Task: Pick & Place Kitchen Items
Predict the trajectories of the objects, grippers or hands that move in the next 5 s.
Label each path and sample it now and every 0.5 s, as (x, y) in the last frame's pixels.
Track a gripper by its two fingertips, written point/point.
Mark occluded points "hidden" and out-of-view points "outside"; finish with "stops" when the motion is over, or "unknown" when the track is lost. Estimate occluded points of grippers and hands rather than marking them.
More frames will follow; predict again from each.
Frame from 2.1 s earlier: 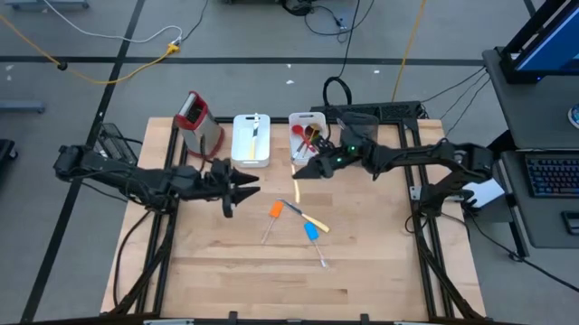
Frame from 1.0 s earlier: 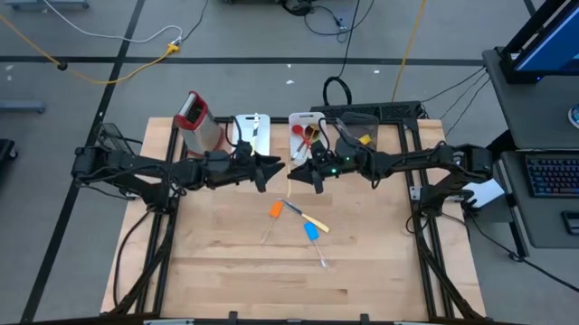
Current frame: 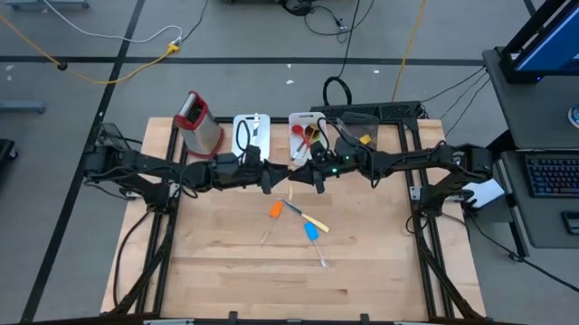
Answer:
knife with cream handle: (290, 174) (290, 174) (290, 174) (290, 174) (290, 175) (290, 177) (289, 174) (280, 171) (272, 168) (263, 162) (256, 149)
robot's left gripper: (290, 167)/(293, 171) (290, 166)/(293, 170) (290, 168)/(293, 171) (290, 165)/(293, 168) (300, 169)/(303, 171) (299, 175)/(301, 177) (300, 173)/(300, 174) (299, 171)/(299, 172) (290, 172)/(290, 173) (273, 160)/(274, 160) (259, 146)/(260, 146)
robot's right gripper: (289, 177)/(289, 176) (289, 177)/(289, 176) (289, 177)/(289, 176) (289, 177)/(289, 176) (289, 177)/(289, 176) (289, 178)/(289, 177) (289, 177)/(289, 176) (289, 178)/(290, 177) (292, 180)/(293, 177) (297, 184)/(298, 181) (300, 185)/(300, 182)

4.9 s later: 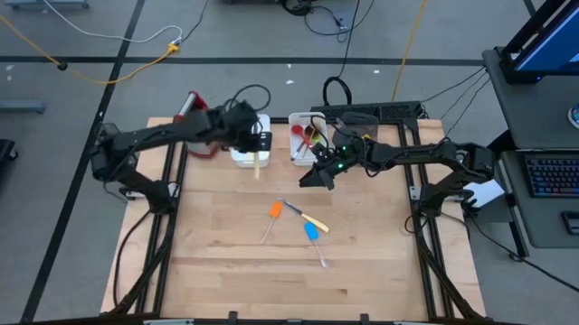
robot's left gripper: (262, 148)/(263, 147) (256, 154)/(258, 154) (247, 160)/(248, 160) (249, 159)/(251, 159) (247, 157)/(255, 155) (240, 138)/(247, 138) (250, 138)/(256, 142) (252, 162)/(256, 168) (244, 181)/(246, 187) (242, 184)/(245, 189) (243, 186)/(245, 192)
robot's right gripper: (300, 184)/(299, 182) (302, 188)/(301, 185) (304, 190)/(302, 188) (306, 193)/(304, 191) (306, 193)/(304, 191) (307, 194)/(305, 191) (308, 216)/(304, 211) (304, 217)/(303, 210) (318, 227)/(318, 220) stops

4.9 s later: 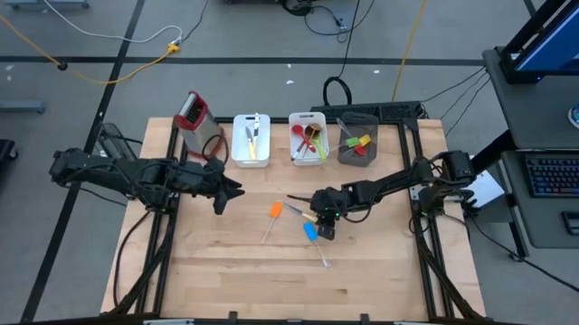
knife with cream handle: (304, 215) (304, 214) (306, 203) (299, 190) (287, 176) (281, 159) (280, 151) stops
robot's left gripper: (243, 186)/(245, 192) (243, 187)/(245, 193) (243, 187)/(245, 193) (242, 187)/(244, 194) (242, 187)/(244, 194) (256, 172)/(257, 180) (277, 155)/(280, 163) (284, 151)/(287, 157) (284, 148)/(286, 154) (291, 149)/(294, 155) (291, 149)/(292, 152)
robot's right gripper: (315, 224)/(317, 217) (322, 219)/(325, 213) (328, 208)/(329, 205) (325, 204)/(327, 202) (303, 191)/(305, 190) (286, 169)/(287, 167) (286, 160)/(286, 158) stops

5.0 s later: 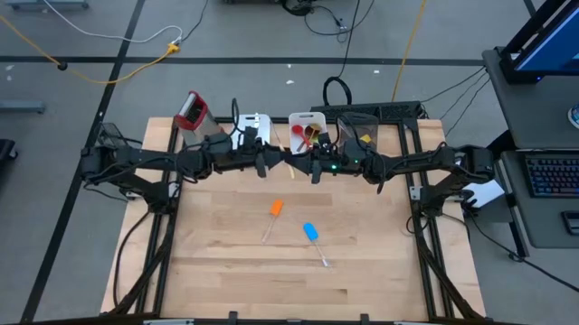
knife with cream handle: (282, 150) (282, 148) (280, 144) (262, 146) (251, 149) (247, 152) (245, 151) (247, 146) stops
robot's left gripper: (291, 149)/(292, 152) (291, 152)/(292, 153) (290, 153)/(291, 154) (268, 149)/(269, 149) (252, 155)/(254, 155) (244, 161)/(246, 161) (242, 165)/(245, 165) (250, 155)/(252, 154) (242, 156)/(244, 156) stops
robot's right gripper: (286, 158)/(286, 157) (286, 158)/(286, 156) (286, 170)/(288, 166) (291, 183)/(292, 179) (294, 181)/(294, 177) (298, 175)/(297, 171) (305, 175)/(302, 171) (308, 176)/(305, 173) (309, 173)/(306, 170) stops

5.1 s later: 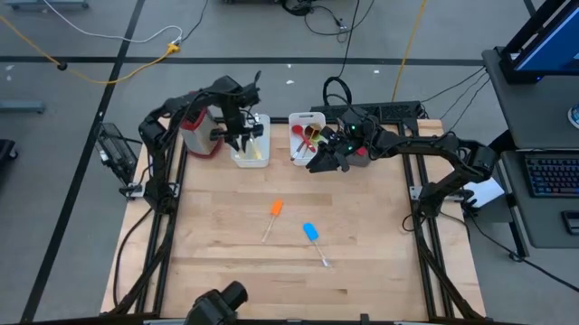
robot's left gripper: (238, 155)/(243, 154) (238, 153)/(249, 151) (230, 141)/(243, 142) (242, 150)/(254, 157) (244, 170)/(253, 178) (225, 182)/(231, 191) (219, 185)/(223, 196) stops
robot's right gripper: (310, 170)/(306, 167) (309, 170)/(306, 167) (310, 172)/(308, 169) (312, 183)/(310, 181) (305, 204)/(303, 199) (298, 222)/(298, 214) (309, 229)/(312, 221) (311, 241)/(315, 234) (310, 248)/(314, 241) (310, 246)/(314, 239) (307, 235)/(312, 229)

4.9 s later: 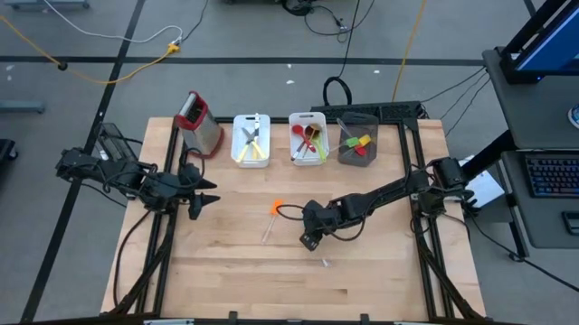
robot's right gripper: (307, 235)/(312, 229) (310, 236)/(315, 230) (311, 233)/(317, 228) (321, 232)/(324, 230) (323, 231)/(323, 231) (332, 222)/(333, 222) (325, 222)/(325, 222) (320, 225)/(329, 219) (306, 226)/(318, 220) (303, 235)/(314, 228) (313, 245)/(324, 237)

